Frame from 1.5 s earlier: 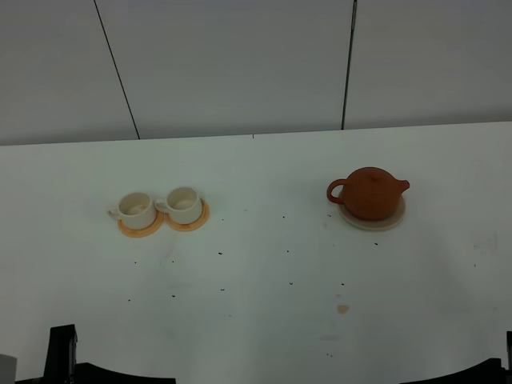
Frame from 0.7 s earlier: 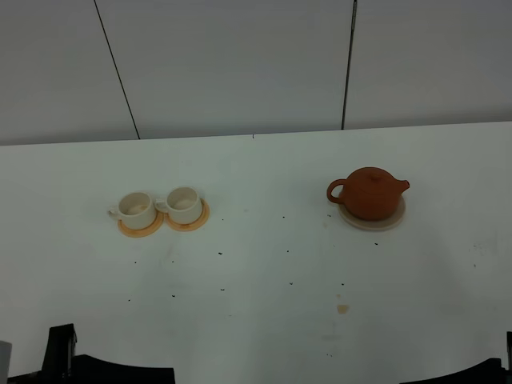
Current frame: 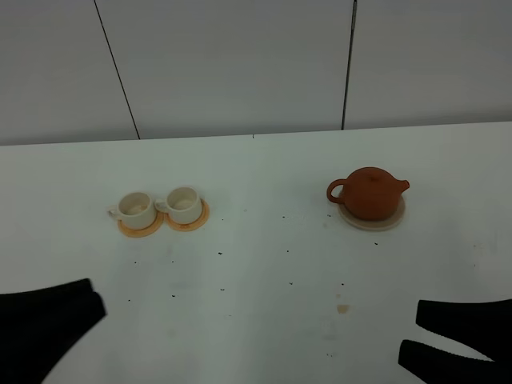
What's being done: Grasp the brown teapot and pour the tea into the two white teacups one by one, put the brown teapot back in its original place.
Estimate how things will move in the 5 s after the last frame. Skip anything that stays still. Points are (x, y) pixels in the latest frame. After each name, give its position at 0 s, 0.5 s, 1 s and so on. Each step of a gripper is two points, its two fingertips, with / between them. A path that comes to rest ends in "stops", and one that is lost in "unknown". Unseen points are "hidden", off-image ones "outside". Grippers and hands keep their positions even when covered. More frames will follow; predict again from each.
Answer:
right gripper: (401, 352)/(418, 312) (413, 327)/(434, 293) (424, 302)/(449, 273) (432, 265)/(460, 242) (396, 200)/(425, 185) (341, 167)/(364, 159) (327, 150)/(346, 147) (314, 152)/(330, 149) (312, 166)/(326, 166) (312, 179)/(326, 179) (318, 186)/(332, 186)

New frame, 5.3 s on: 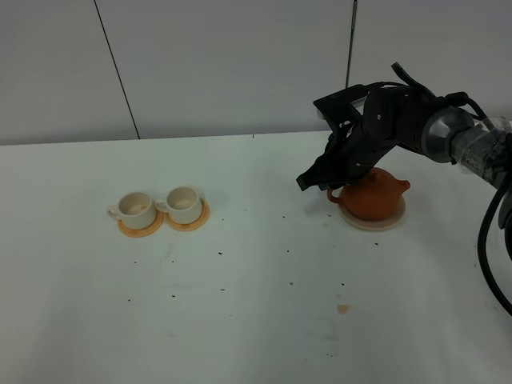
right gripper: (322, 189)/(335, 189) (322, 187)/(337, 185) (322, 189)/(337, 187) (321, 196)/(337, 192) (322, 201)/(338, 196) (325, 208)/(341, 202) (331, 216)/(348, 210) (338, 223)/(355, 216) (344, 223)/(361, 216) (336, 220)/(352, 214) (322, 211)/(338, 207)

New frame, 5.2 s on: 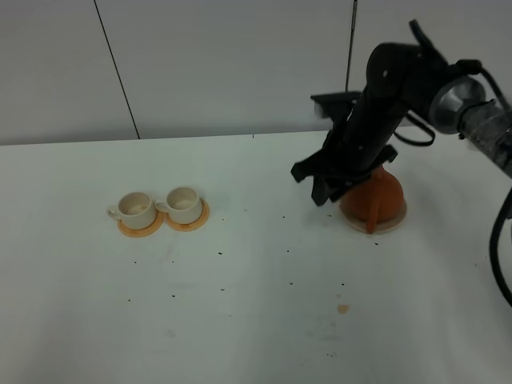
right gripper: (318, 205)/(334, 201) (360, 148)/(378, 146) (369, 162)/(388, 161) (362, 153)/(380, 151) (362, 152)/(380, 156) (376, 184)/(394, 187) (369, 190)/(389, 191) (367, 200)/(387, 201) (365, 210)/(386, 211) (361, 222)/(384, 224) (361, 230)/(383, 232)

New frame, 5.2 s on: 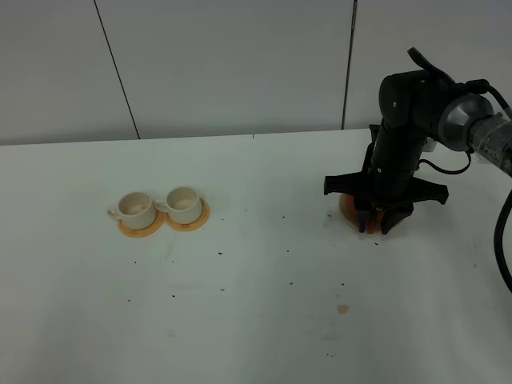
right gripper: (362, 232)/(384, 234) (358, 219)/(380, 221) (357, 214)/(378, 217) (358, 216)/(379, 218) (360, 219)/(381, 221) (360, 219)/(381, 221) (359, 219)/(380, 221) (359, 221)/(378, 223) (363, 222)/(376, 224) stops

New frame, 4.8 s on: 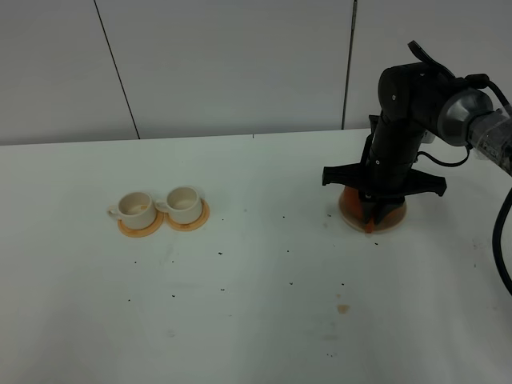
brown teapot: (372, 196) (372, 196) (374, 193) (373, 192) (373, 189) (374, 182) (376, 176) (340, 184) (290, 197) (257, 194) (251, 191)
right gripper: (366, 223)/(375, 224) (367, 223)/(376, 224) (372, 218)/(382, 218) (371, 217)/(381, 218) (373, 213)/(382, 213) (375, 205)/(385, 206) (377, 197)/(387, 198) (351, 204)/(360, 203) (315, 215)/(322, 212) (289, 212)/(295, 209) (285, 207)/(289, 202)

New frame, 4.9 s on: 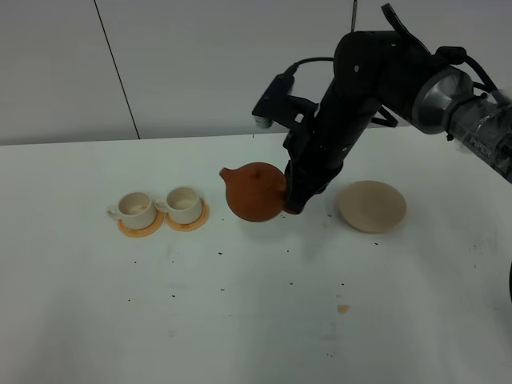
brown teapot: (256, 192) (228, 189) (199, 186) (176, 188) (175, 215) (176, 223) (183, 223) (177, 226) (167, 226) (155, 215) (145, 194)
right gripper: (289, 207)/(294, 203) (263, 203)/(267, 199) (236, 199)/(240, 194) (214, 200)/(217, 195) (209, 224)/(212, 219) (209, 233)/(213, 229) (214, 238)/(220, 234) (205, 241)/(212, 237) (195, 242)/(202, 238) (185, 233)/(191, 229) (176, 215)/(181, 210)

